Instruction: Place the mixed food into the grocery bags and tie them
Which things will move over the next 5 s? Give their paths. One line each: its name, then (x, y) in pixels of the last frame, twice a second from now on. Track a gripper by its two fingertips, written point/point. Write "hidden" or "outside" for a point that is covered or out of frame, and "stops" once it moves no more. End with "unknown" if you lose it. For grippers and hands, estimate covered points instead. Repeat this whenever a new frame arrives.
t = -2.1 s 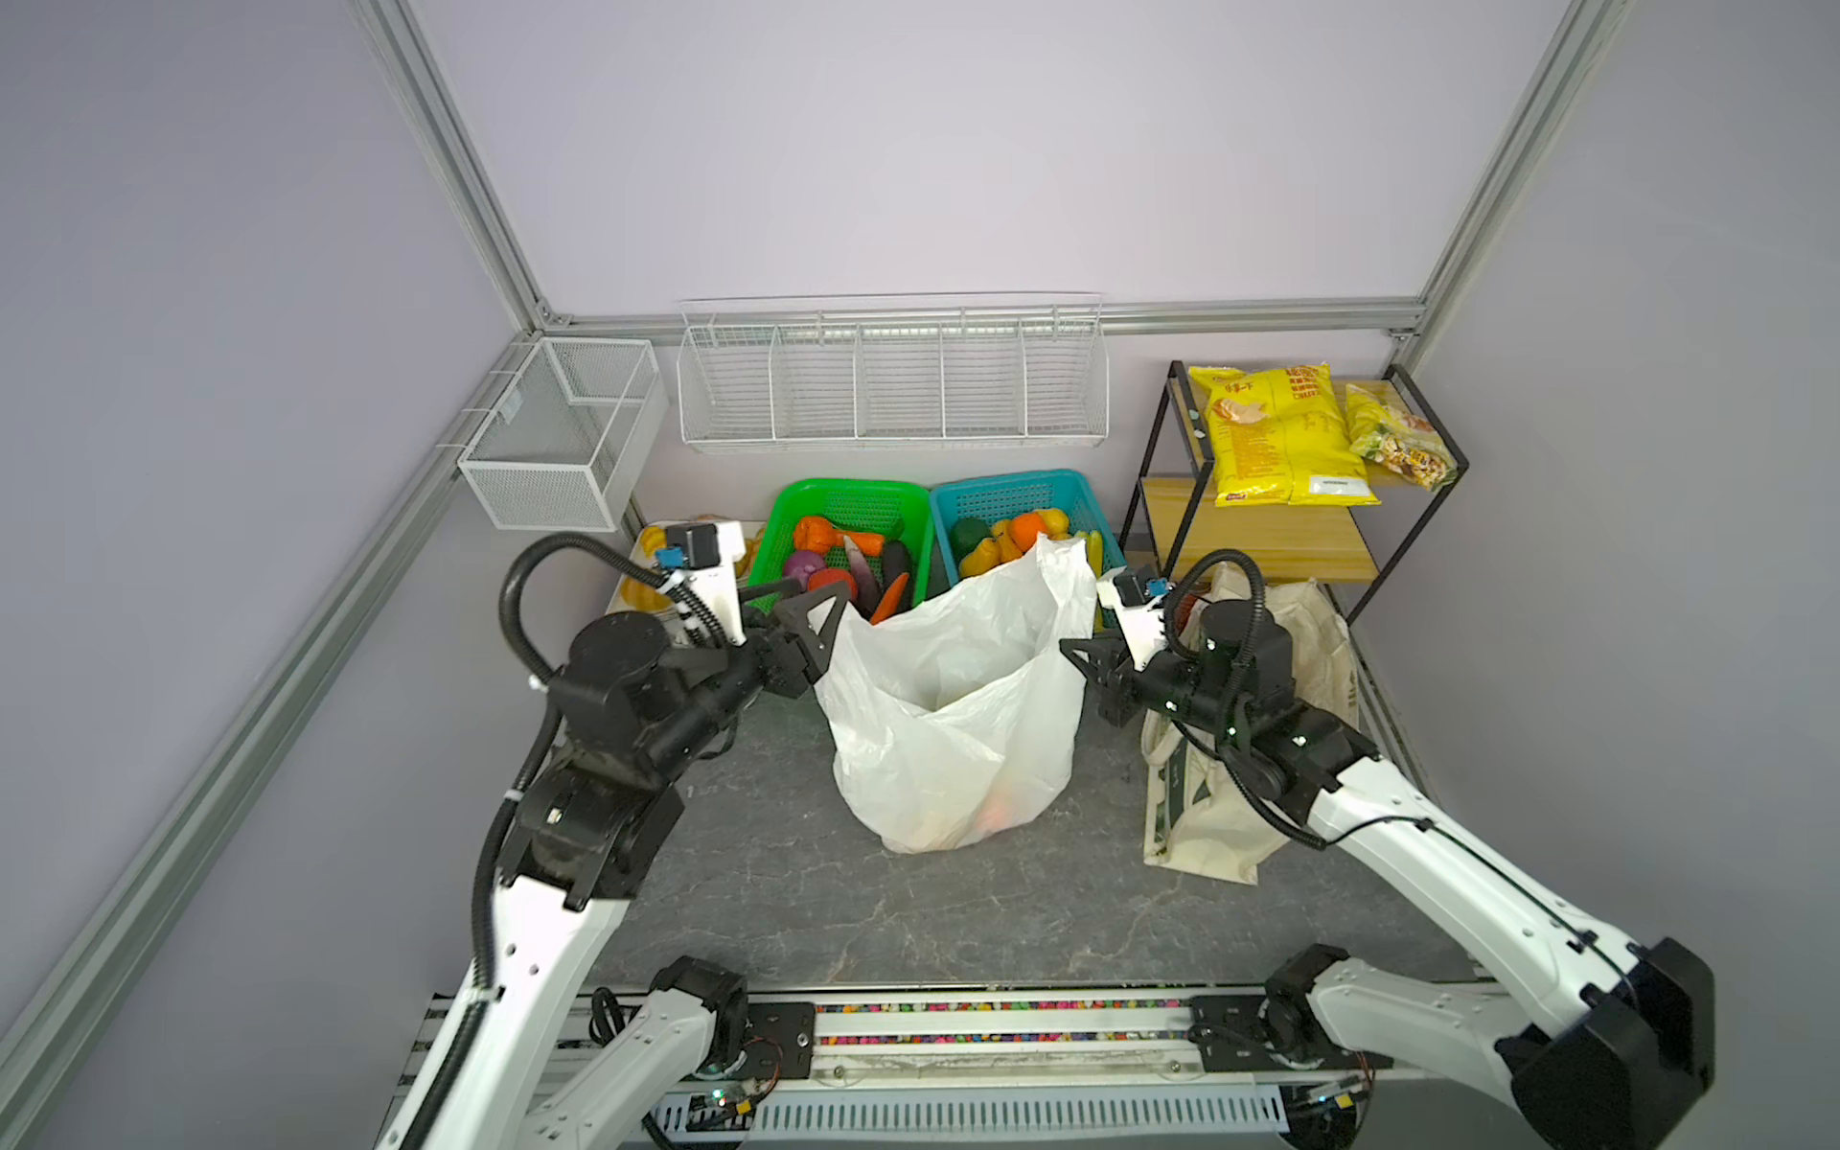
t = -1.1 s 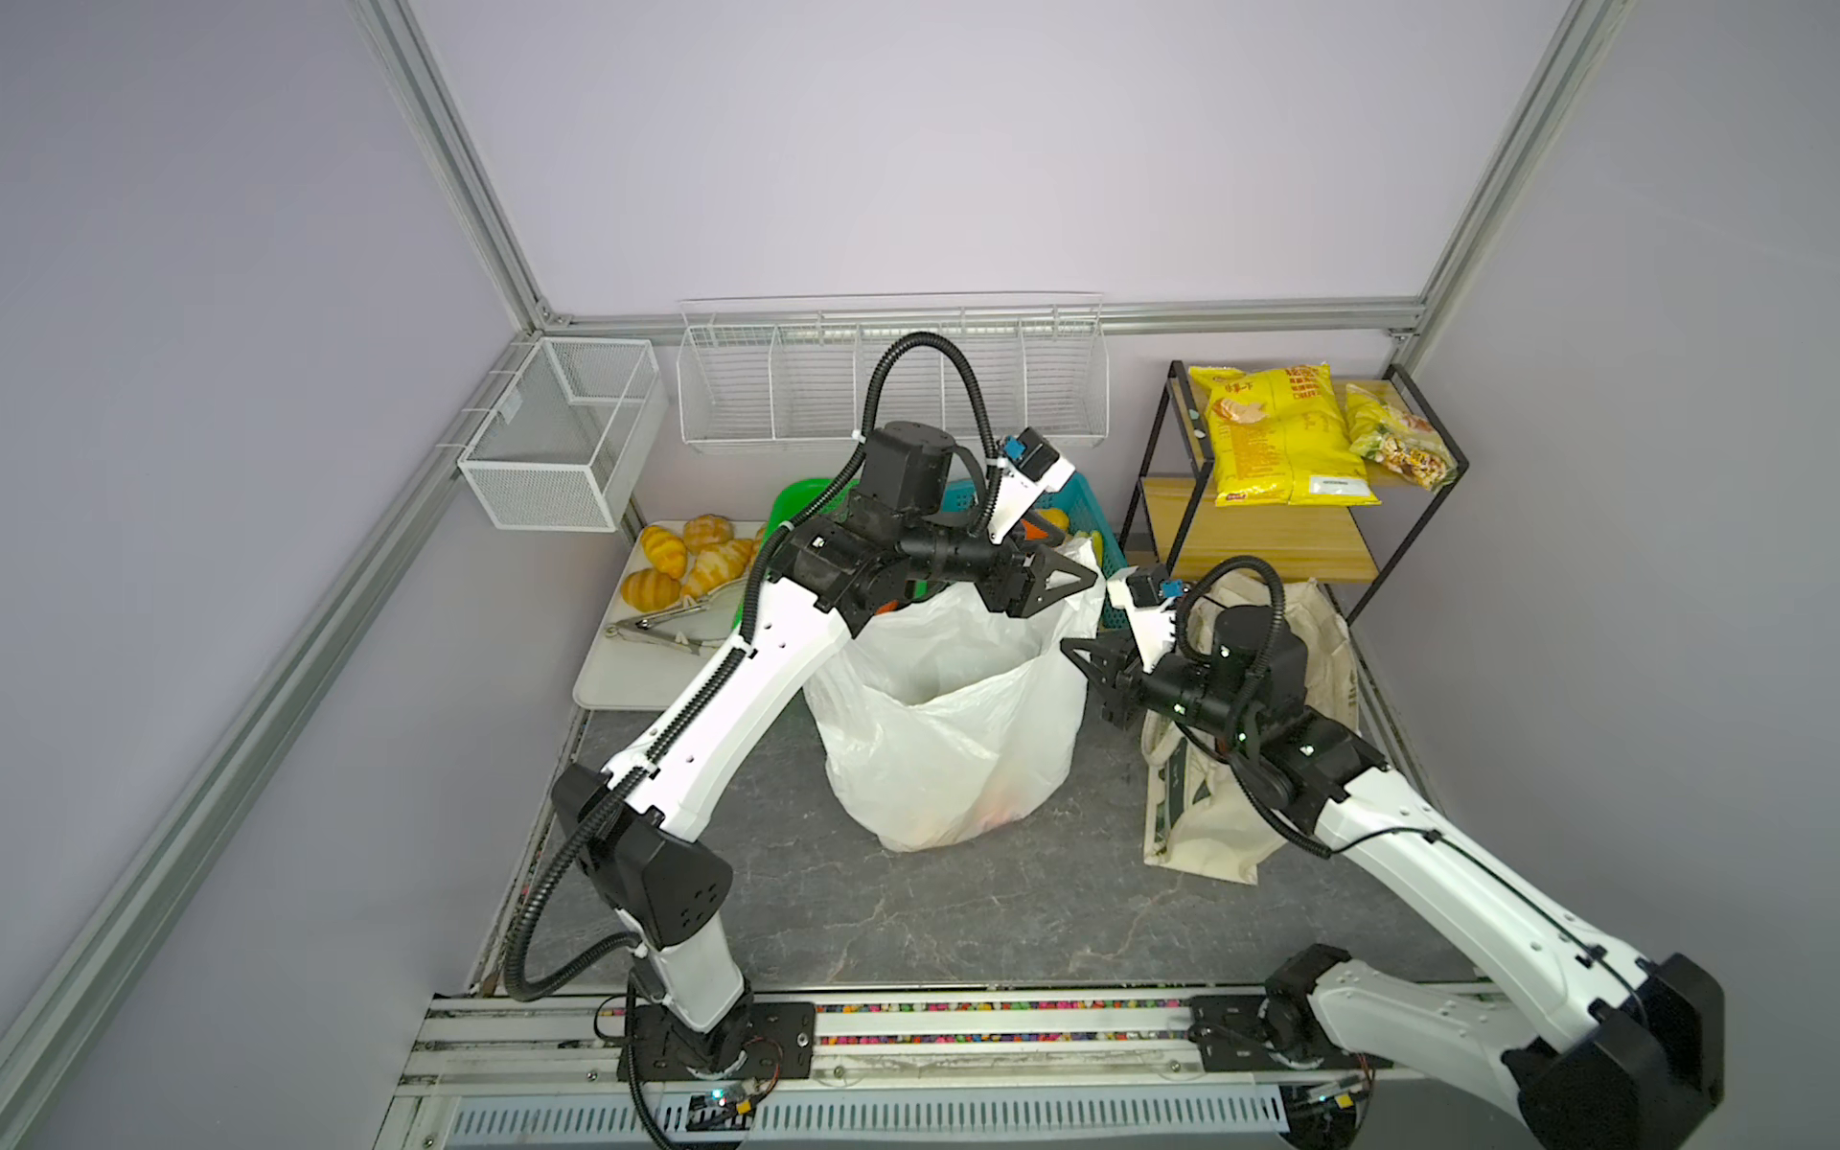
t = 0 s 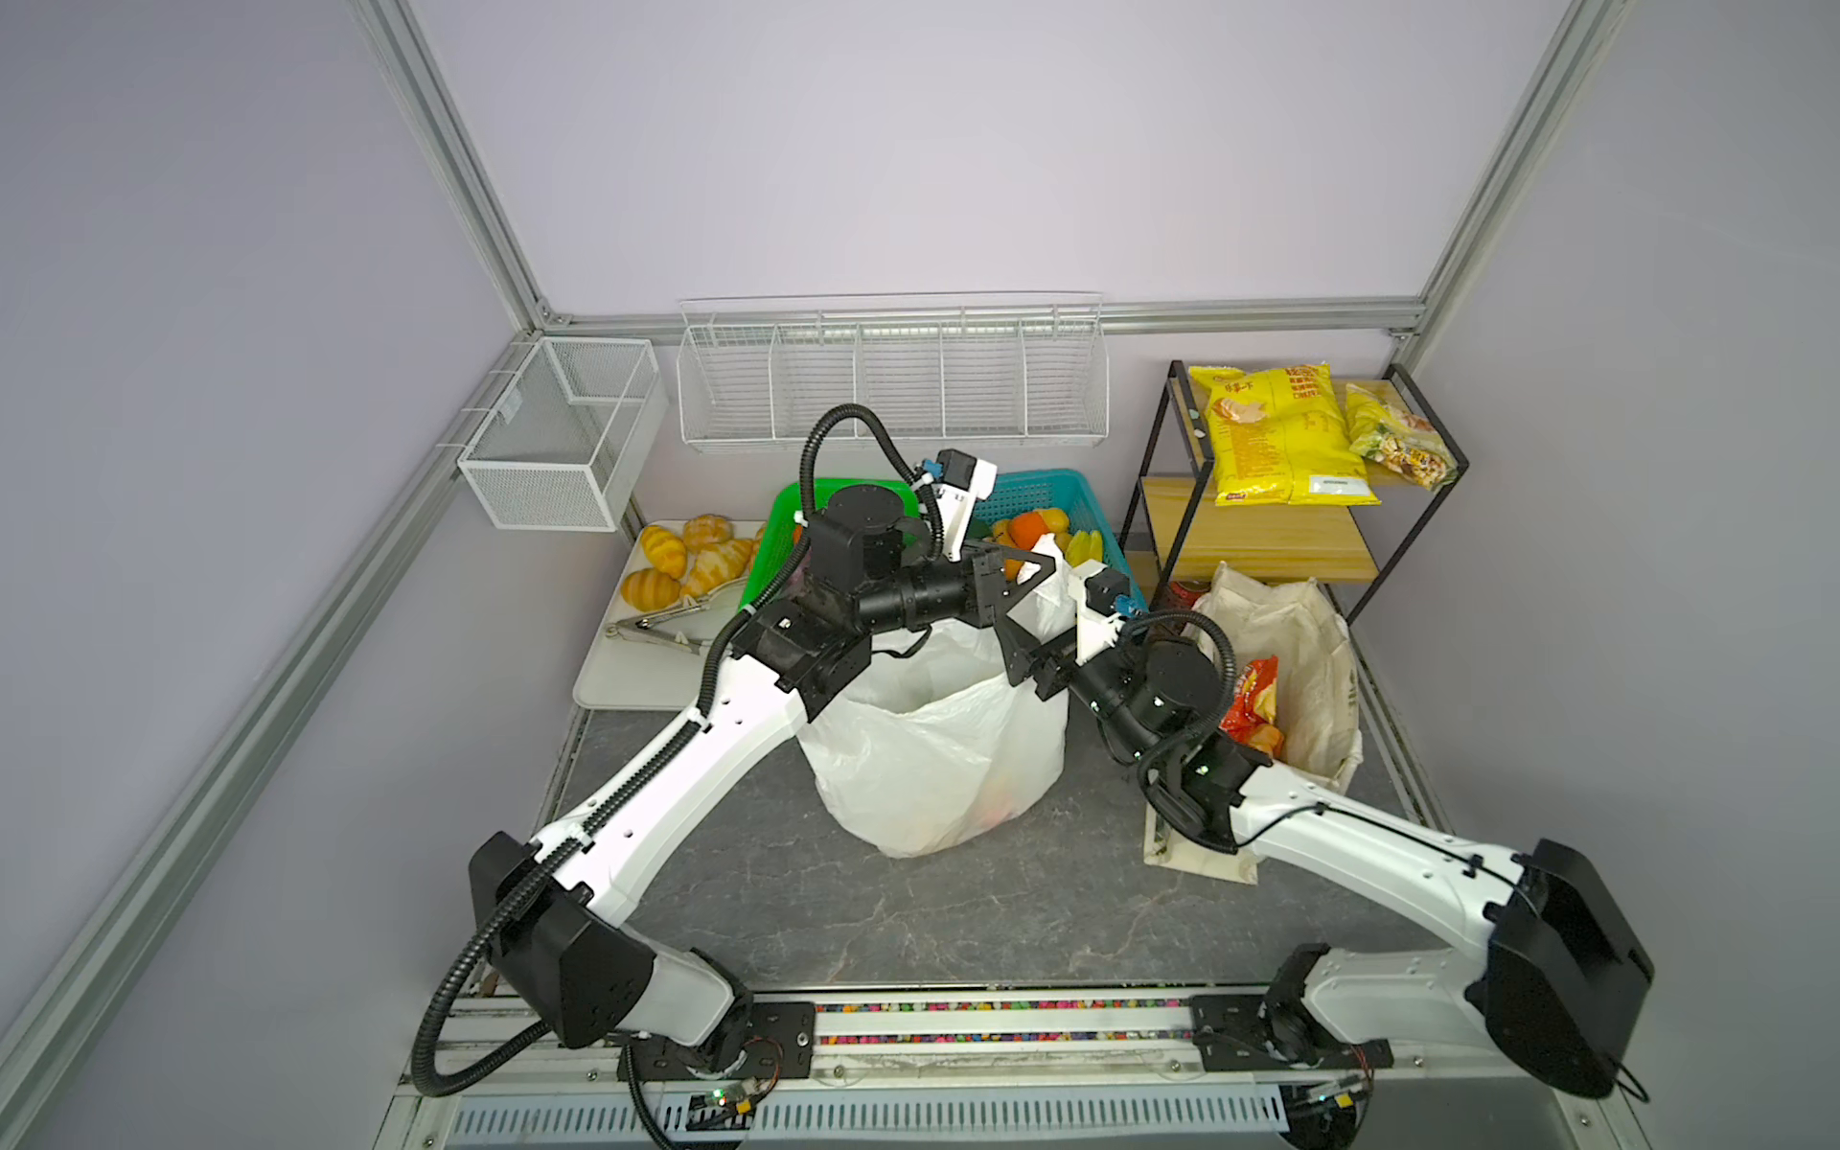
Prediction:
white plastic bag: (937, 719) (943, 719) (945, 719) (942, 717) (937, 716) (931, 714) (934, 694) (937, 678) stops
robot's left gripper: (1052, 566)/(1053, 566) (1044, 571)/(1045, 571) (1039, 565)/(1040, 565) (1013, 561)/(1015, 561) (1017, 561)/(1018, 561) (1020, 563)/(1022, 563) (965, 555)/(1004, 580) (747, 630)/(818, 637) (797, 593)/(850, 609) (828, 573)/(864, 605) (825, 580)/(845, 602)
robot's right gripper: (992, 608)/(1053, 575) (1012, 608)/(1060, 603) (990, 604)/(1049, 587) (982, 625)/(1036, 592) (1024, 621)/(1048, 567) (994, 615)/(994, 587) (1010, 586)/(1011, 584) (1018, 575)/(1019, 573) stops

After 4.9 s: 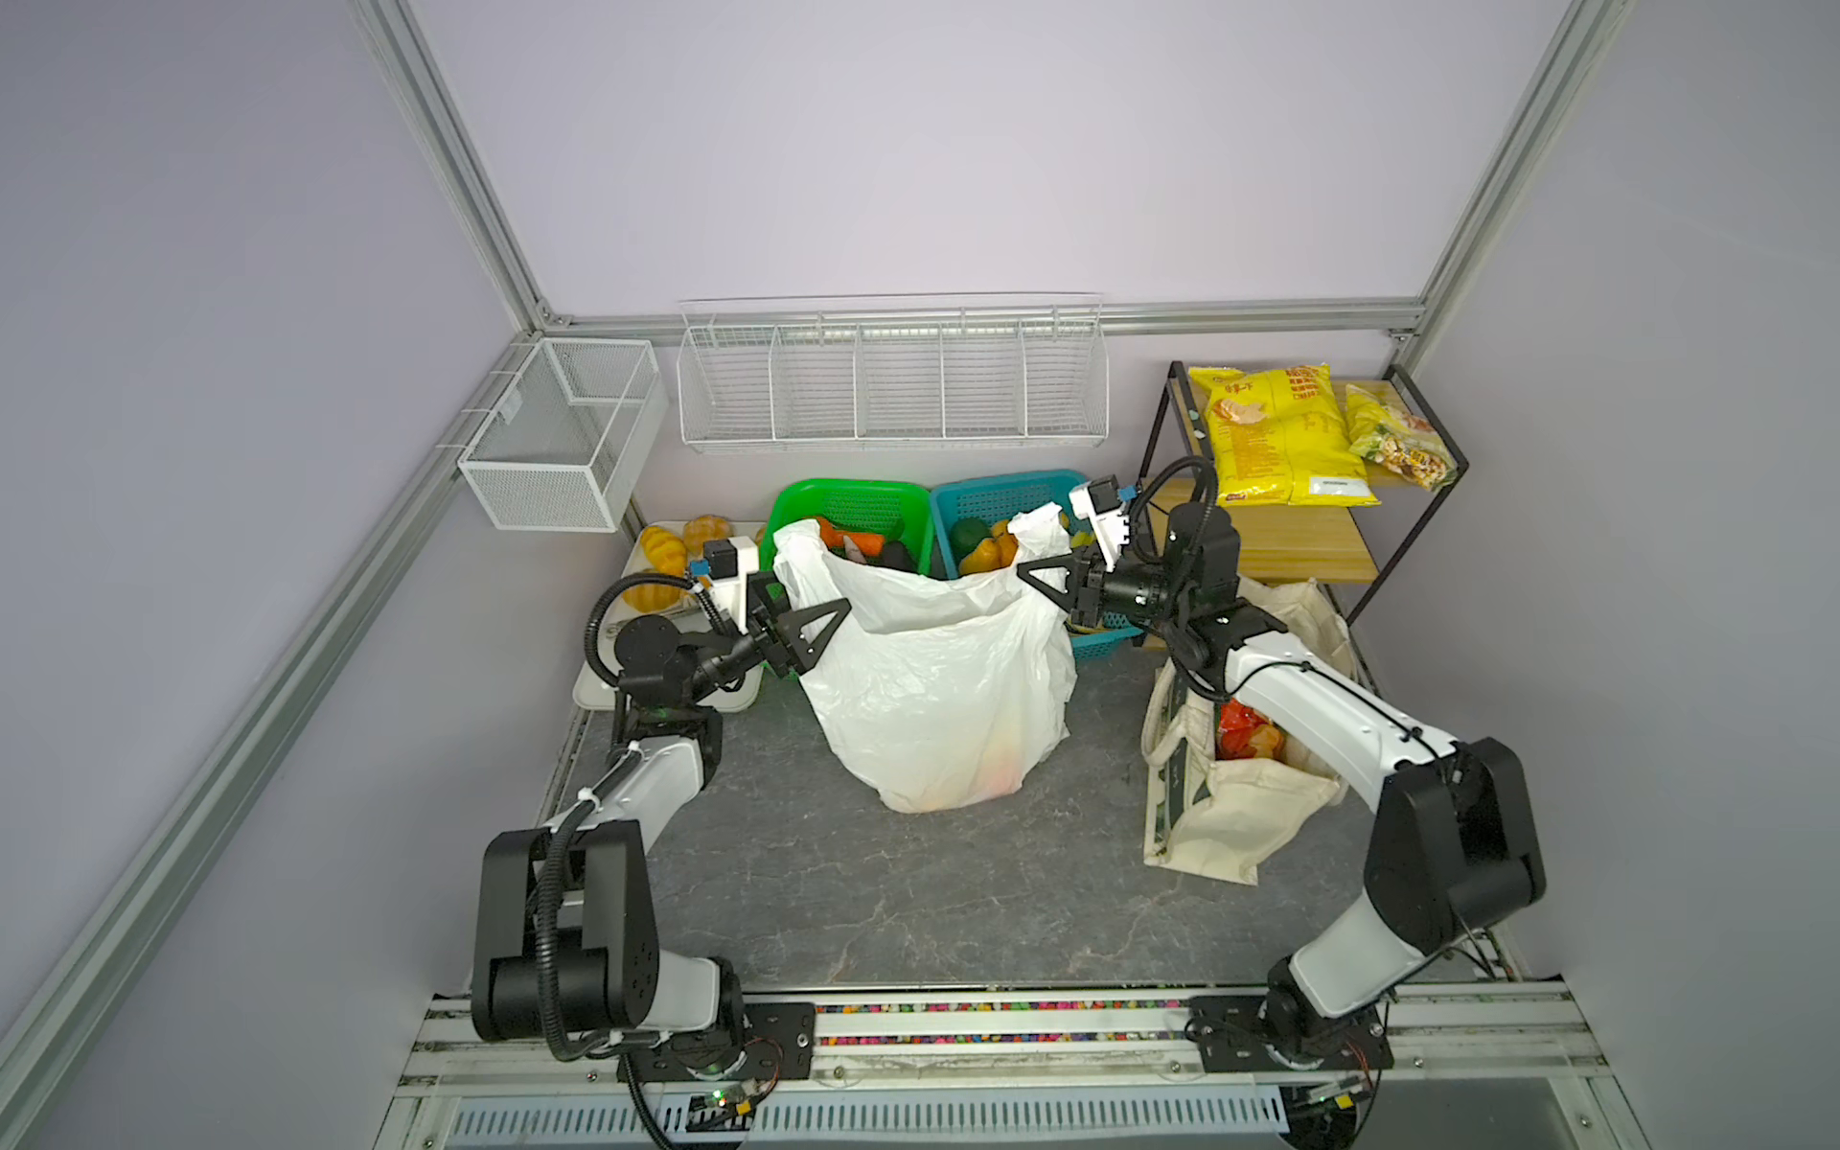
white plastic bag: (934, 670) (952, 667) (973, 670) stops
robot's left gripper: (819, 575)/(848, 605) (856, 581)/(857, 582) (971, 610)/(972, 612) (991, 603)/(992, 606) (1002, 599)/(1003, 602) (1012, 591)/(1013, 593) (1010, 601)/(1010, 603) (1007, 596)/(1008, 600) (1002, 526)/(1019, 570) (1034, 541)/(1035, 543) (1016, 549)/(1016, 550)
robot's right gripper: (1017, 569)/(1018, 568) (1015, 565)/(1016, 564) (1016, 582)/(1017, 581) (1019, 589)/(1021, 587) (1019, 585)/(1022, 581) (1017, 606)/(1022, 597) (1017, 605)/(1023, 583) (1018, 584)/(1019, 582) (1010, 611)/(1011, 609) (1010, 609)/(1011, 606) (1012, 590)/(1014, 587)

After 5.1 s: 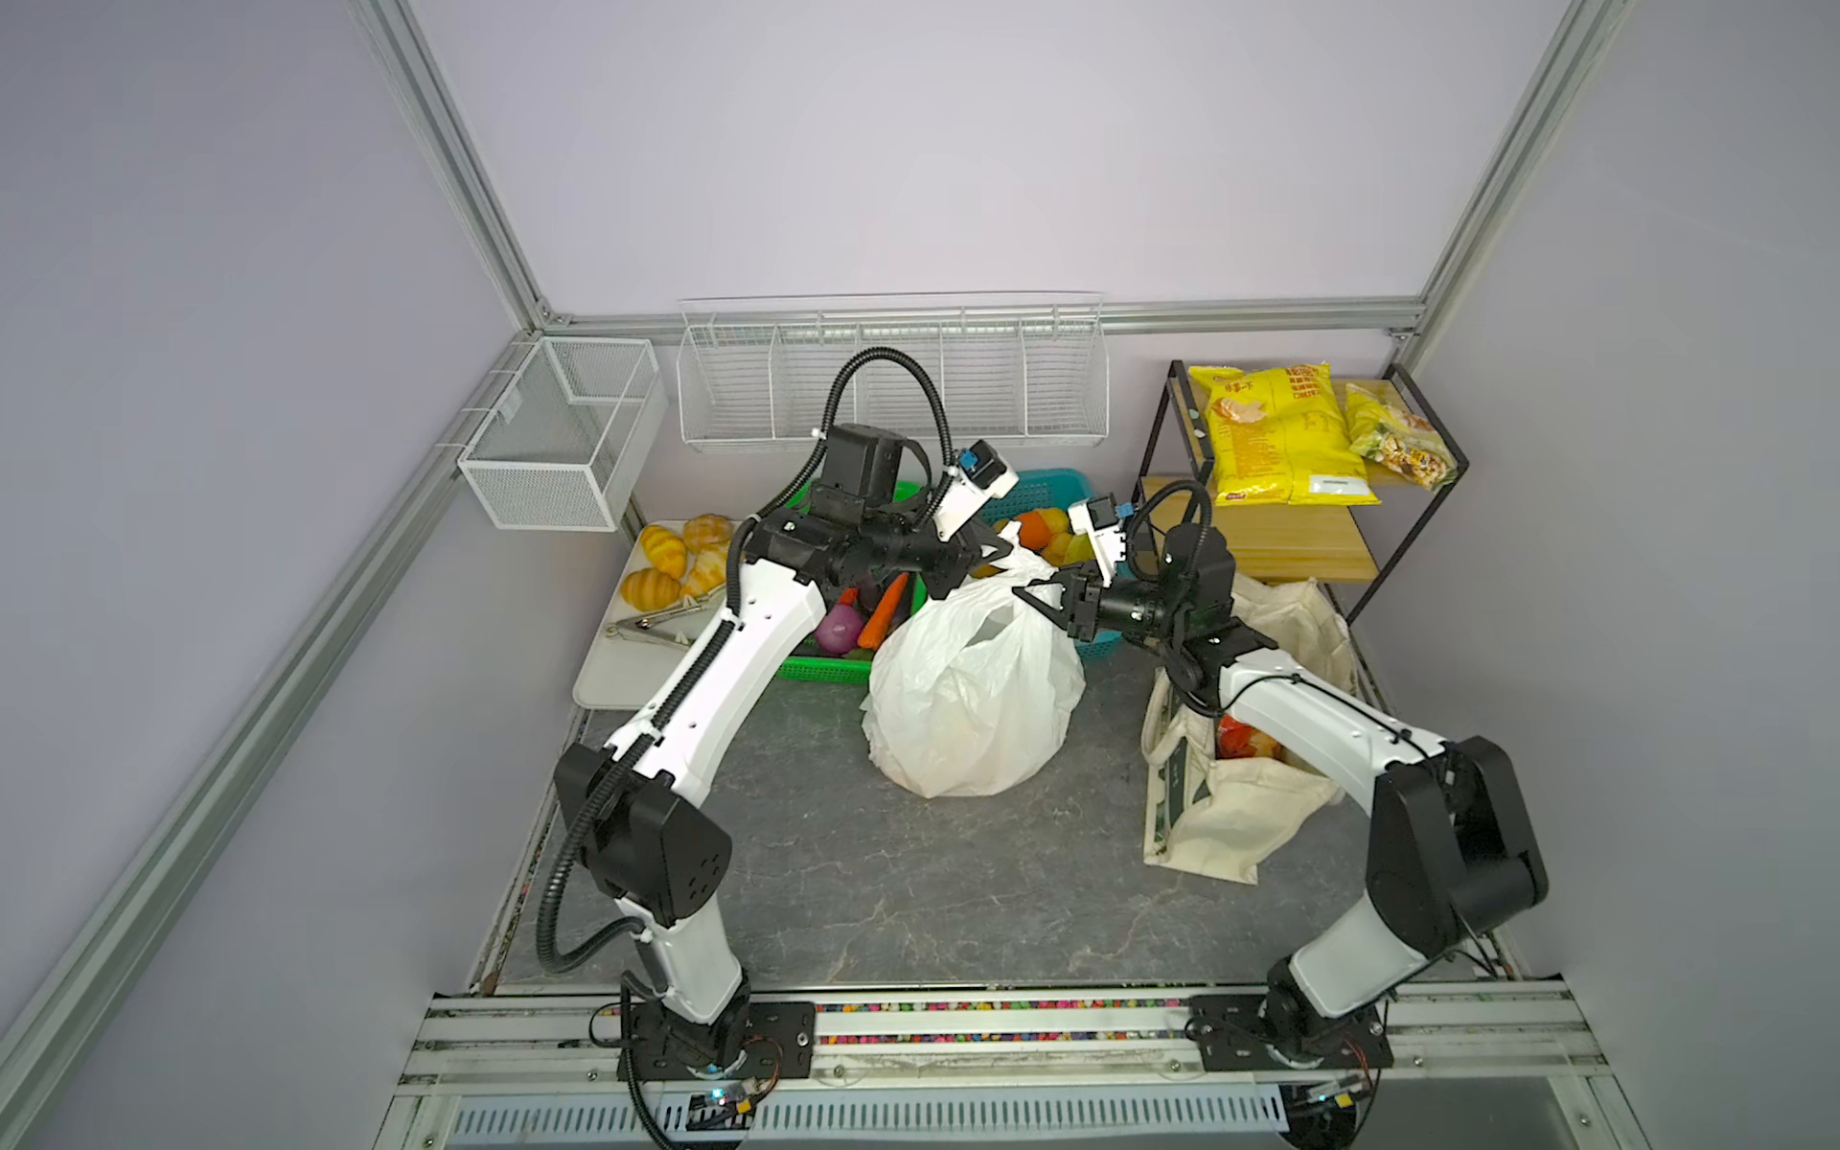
robot's left gripper: (1010, 548)/(1012, 549) (986, 540)/(988, 542) (980, 573)/(982, 575) (978, 606)/(979, 608) (977, 612)/(978, 614) (970, 616)/(971, 618) (957, 608)/(958, 611) (958, 612)/(959, 614) (953, 610)/(954, 612) (940, 580)/(961, 622) (943, 570)/(968, 613)
robot's right gripper: (1012, 586)/(1014, 583) (1006, 582)/(1008, 580) (1005, 575)/(1006, 575) (996, 580)/(997, 580) (995, 580)/(997, 579) (1003, 591)/(1010, 586) (1008, 606)/(1025, 590) (975, 579)/(999, 556) (966, 592)/(969, 589) (988, 594)/(990, 592) (989, 596)/(990, 593)

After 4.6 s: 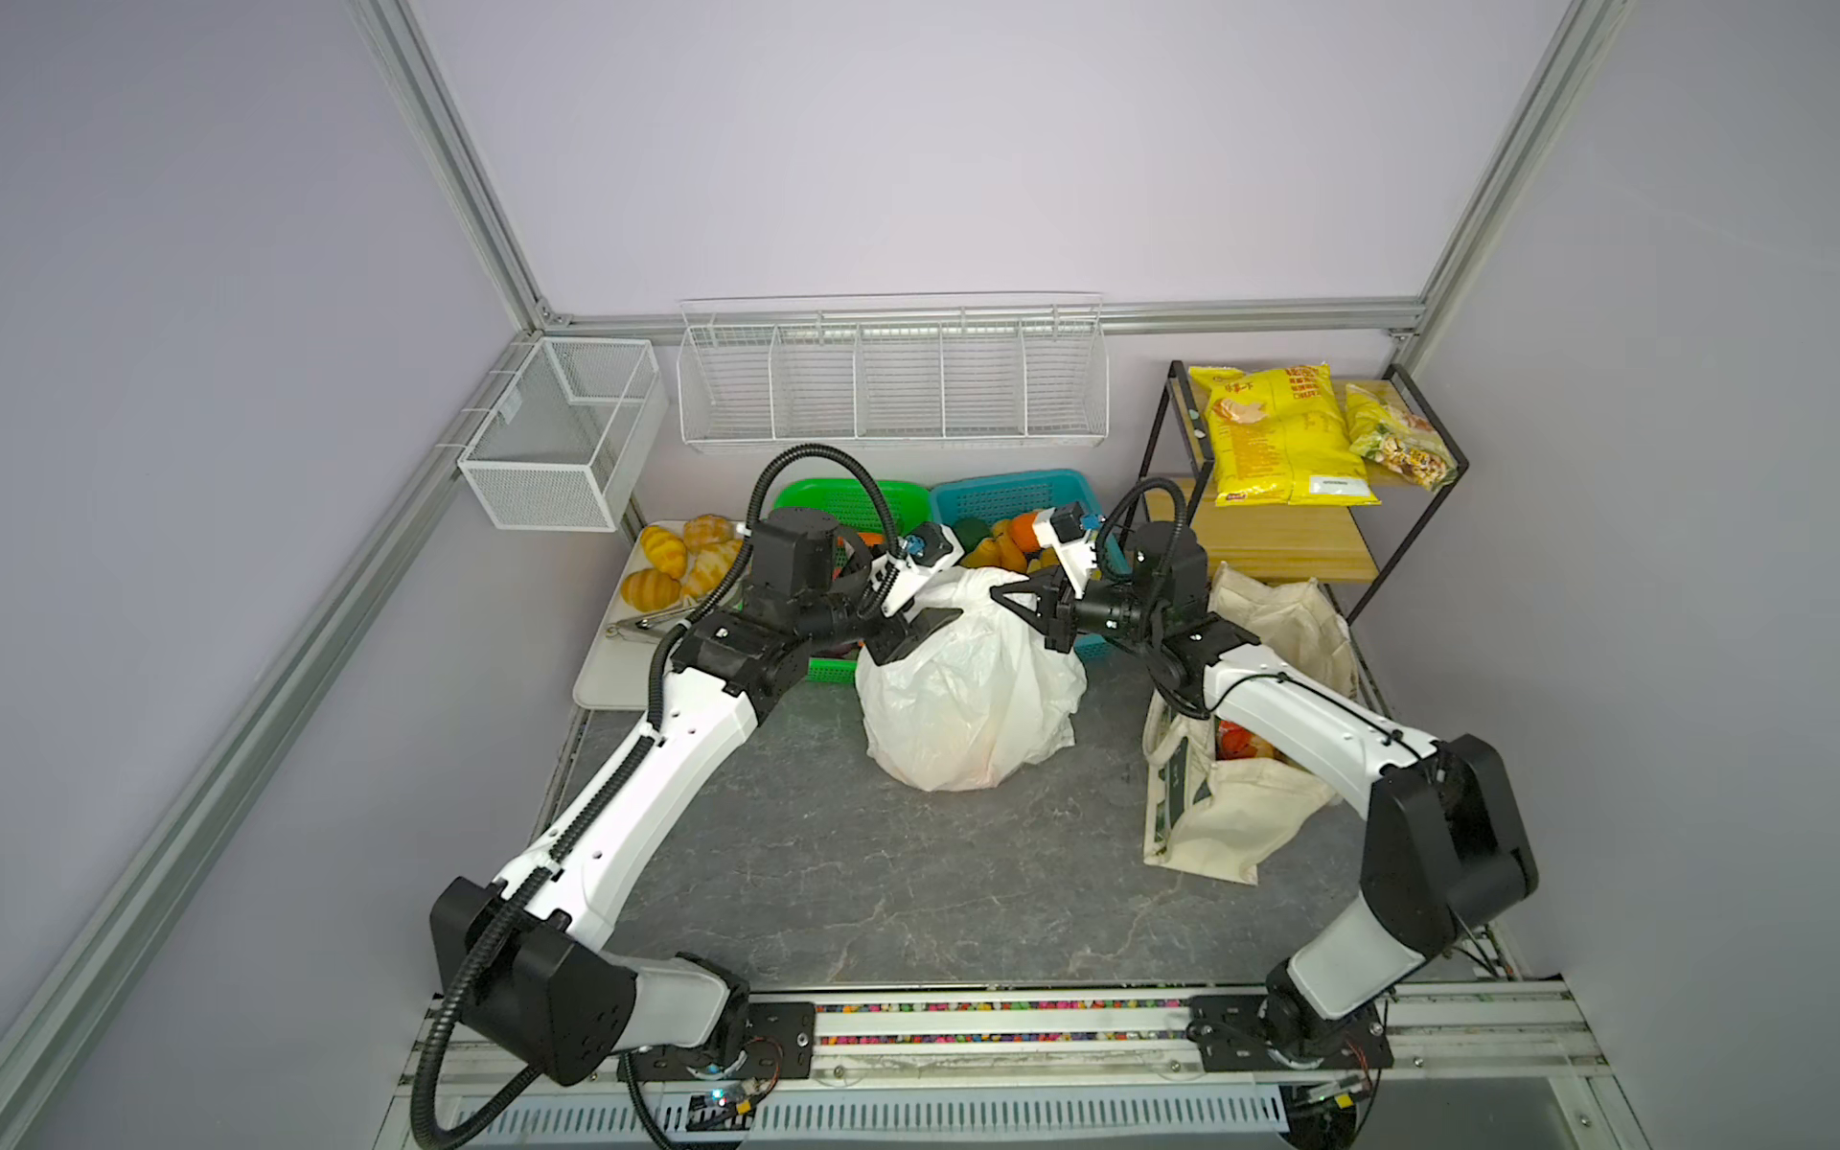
robot's left gripper: (935, 570)/(959, 612) (945, 570)/(969, 612) (966, 590)/(967, 592) (963, 599)/(964, 601) (969, 599)/(970, 601) (969, 600)/(970, 602) (931, 596)/(950, 631) (940, 586)/(963, 626) (954, 579)/(961, 590) (964, 605)/(965, 607) (964, 614)/(965, 616)

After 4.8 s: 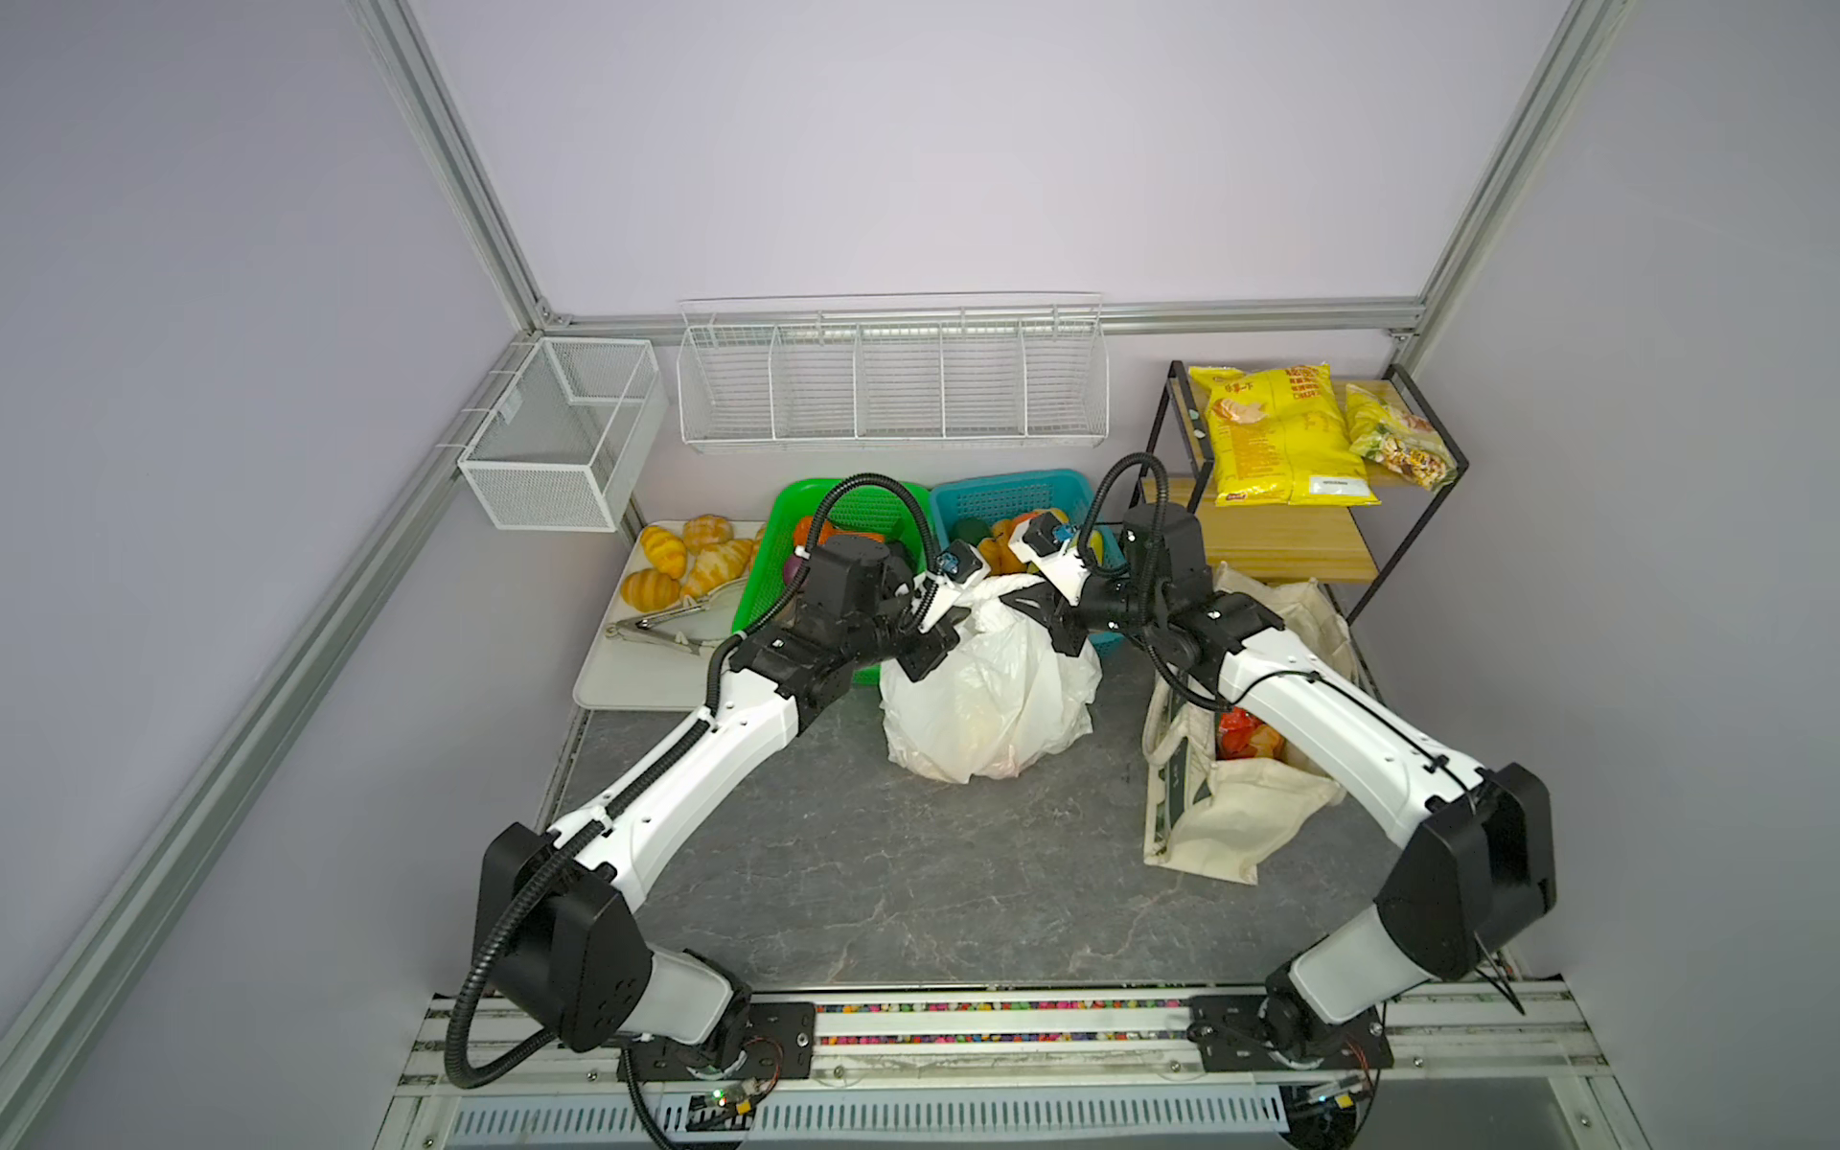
white plastic bag: (989, 684) (980, 681) (972, 678) (994, 690) (1017, 702) (1021, 719) (1023, 735) (1024, 740) (1024, 737) (1020, 731) (1015, 724)
robot's left gripper: (965, 610)/(966, 612) (967, 608)/(968, 610) (976, 606)/(978, 608) (1006, 627)/(1013, 632) (1019, 645)/(1045, 661) (1044, 673)/(1051, 678) (1038, 672)/(1069, 695) (983, 665)/(1010, 686) (1042, 707)/(1048, 712) (1020, 673)/(1035, 681) (986, 666)/(1012, 681)
robot's right gripper: (1002, 596)/(1004, 593) (1010, 591)/(1011, 588) (1001, 582)/(1004, 579) (1006, 583)/(1008, 581) (1037, 598)/(1039, 597) (1014, 609)/(1015, 608) (1014, 625)/(1015, 625) stops

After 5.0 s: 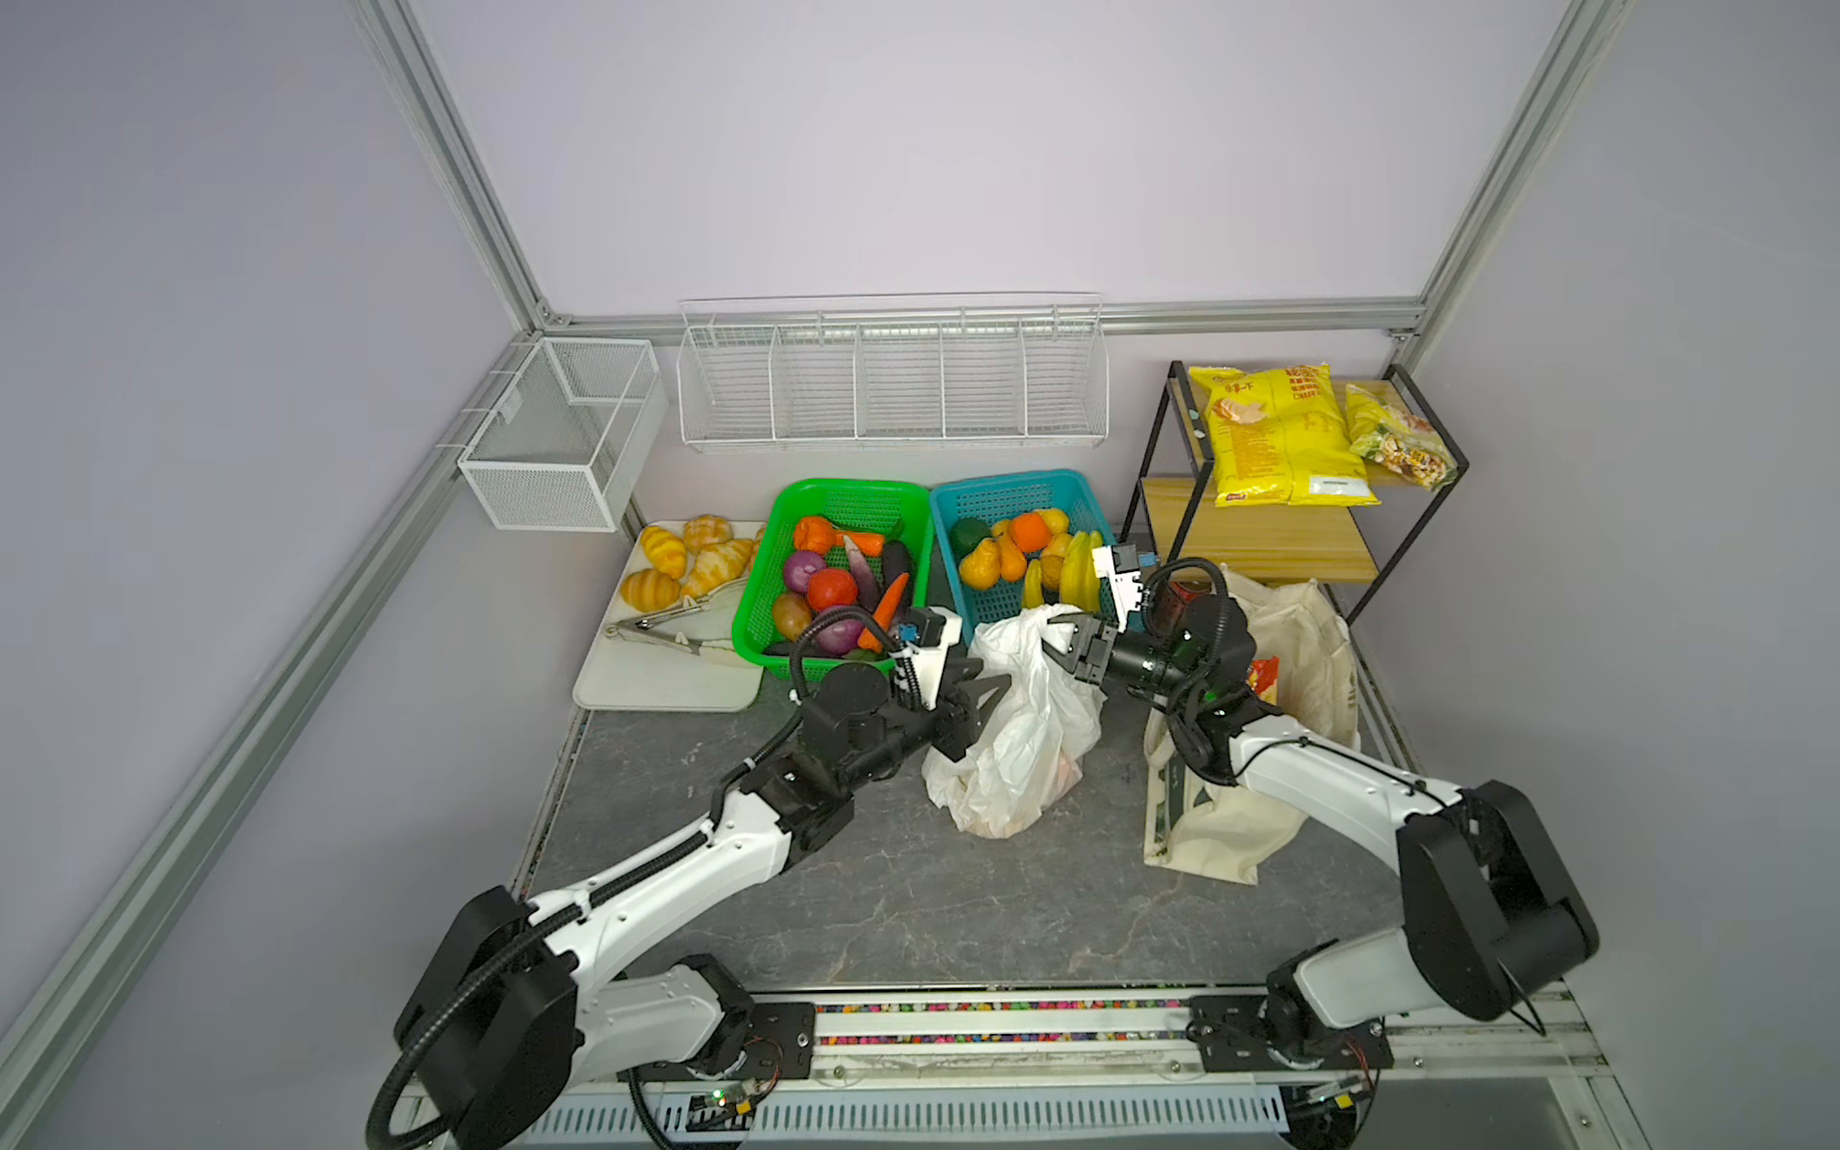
robot's left gripper: (982, 664)/(1007, 680) (970, 639)/(992, 645) (988, 645)/(1009, 646) (1002, 640)/(1014, 641) stops
robot's right gripper: (1019, 623)/(1020, 622) (1018, 624)/(1019, 624) (1017, 626)/(1018, 626) (1016, 626)/(1017, 626) (1016, 620)/(1016, 620) (1024, 625)/(1033, 620) (1084, 639)/(1113, 625) (1072, 654)/(1089, 643) (1069, 629)/(1080, 621) (1071, 620)/(1079, 615) (1090, 629)/(1092, 628)

